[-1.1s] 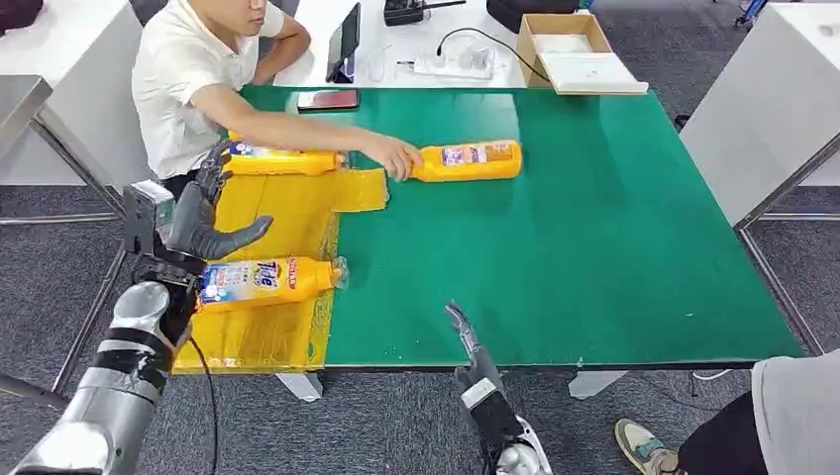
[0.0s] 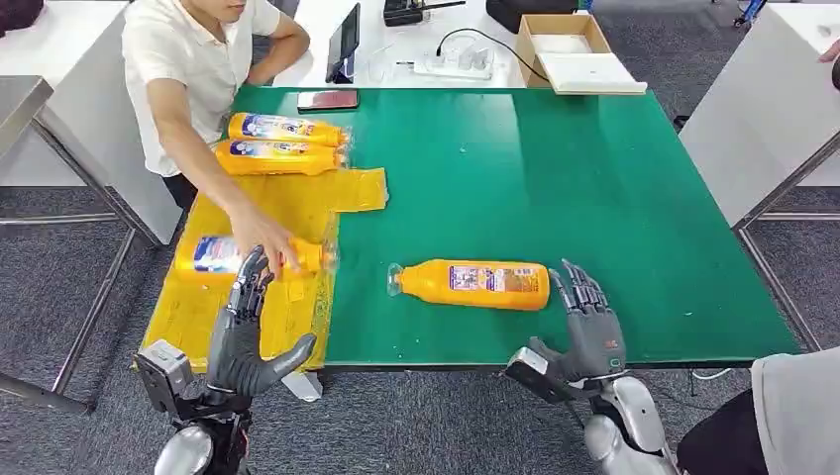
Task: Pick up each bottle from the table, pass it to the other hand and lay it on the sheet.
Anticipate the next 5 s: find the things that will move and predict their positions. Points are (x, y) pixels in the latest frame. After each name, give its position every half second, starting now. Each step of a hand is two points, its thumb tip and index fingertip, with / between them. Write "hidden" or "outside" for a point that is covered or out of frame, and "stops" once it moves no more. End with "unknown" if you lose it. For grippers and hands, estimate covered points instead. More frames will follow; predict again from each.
orange detergent bottle: (472, 283) (472, 283) (472, 283) (472, 282) (472, 279) (467, 271) (452, 263) (437, 254) (435, 249) (440, 248) (406, 267)
orange detergent bottle: (252, 257) (273, 190) stops
left robot hand: (312, 339)/(261, 248) (327, 328)/(280, 236) (339, 328)/(295, 232) (343, 330)/(303, 234) (349, 331)/(311, 234) (354, 325)/(316, 233) (337, 324)/(289, 237) (320, 322)/(263, 241) (316, 328)/(255, 250) (322, 334)/(260, 252) (338, 349)/(287, 257)
right robot hand: (533, 342)/(551, 270) (528, 336)/(534, 264) (507, 325)/(508, 256) (505, 318)/(510, 249) (504, 309)/(512, 244) (501, 297)/(509, 250) (482, 300)/(494, 246) (462, 302)/(480, 243) (454, 299)/(480, 235) (452, 297)/(484, 232) (427, 314)/(451, 245)
human hand on the left: (294, 244)/(301, 270) (310, 175)/(316, 196) (226, 241)/(217, 258) stops
human hand on the right: (837, 60)/(820, 59) (837, 68)/(818, 71) (837, 63)/(820, 64) (825, 107)/(809, 90) (811, 143)/(795, 113) (797, 150)/(776, 125) outside outside outside outside outside

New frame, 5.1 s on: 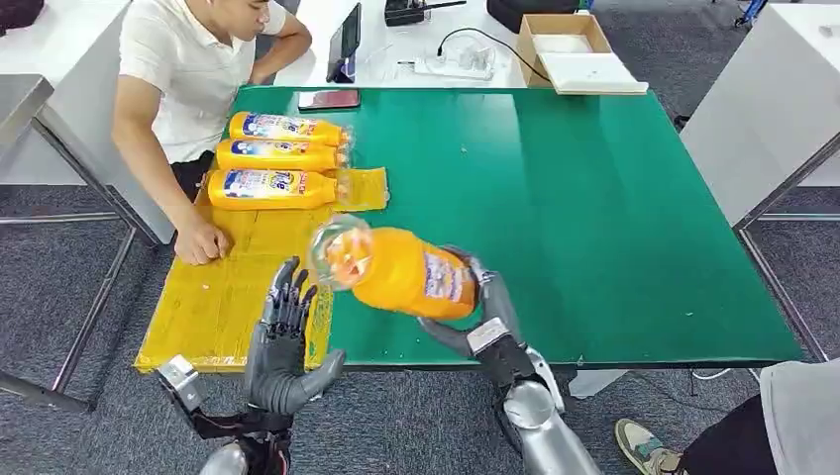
orange detergent bottle: (398, 272) (351, 312) (330, 325) (328, 326) (327, 326) (323, 321) (308, 304) (283, 285) (276, 278) (245, 256) (248, 266)
left robot hand: (341, 353)/(294, 258) (361, 365)/(319, 259) (368, 361)/(338, 268) (366, 354)/(342, 284) (363, 353)/(342, 291) (354, 348)/(335, 286) (342, 330)/(311, 268) (311, 312)/(277, 248) (302, 303)/(273, 241) (291, 272)/(273, 224) (304, 280)/(288, 227)
right robot hand: (421, 319)/(442, 248) (383, 348)/(388, 283) (365, 361)/(364, 299) (361, 365)/(360, 303) (356, 369)/(354, 301) (344, 392)/(351, 299) (373, 376)/(360, 278) (418, 340)/(409, 262) (425, 336)/(420, 261) (417, 324)/(408, 248) (410, 326)/(400, 252)
human hand on the left: (227, 240)/(218, 256) (227, 240)/(218, 256) (226, 240)/(217, 256) (226, 240)/(217, 256) (226, 239)/(216, 255) (223, 239)/(212, 255) (214, 237)/(203, 255) (203, 237)/(192, 257) (203, 236)/(192, 257) (184, 239)/(161, 258) (232, 166)/(226, 180)
human hand on the right: outside outside outside outside outside outside outside outside (795, 276)/(727, 293) (739, 257)/(671, 287) outside

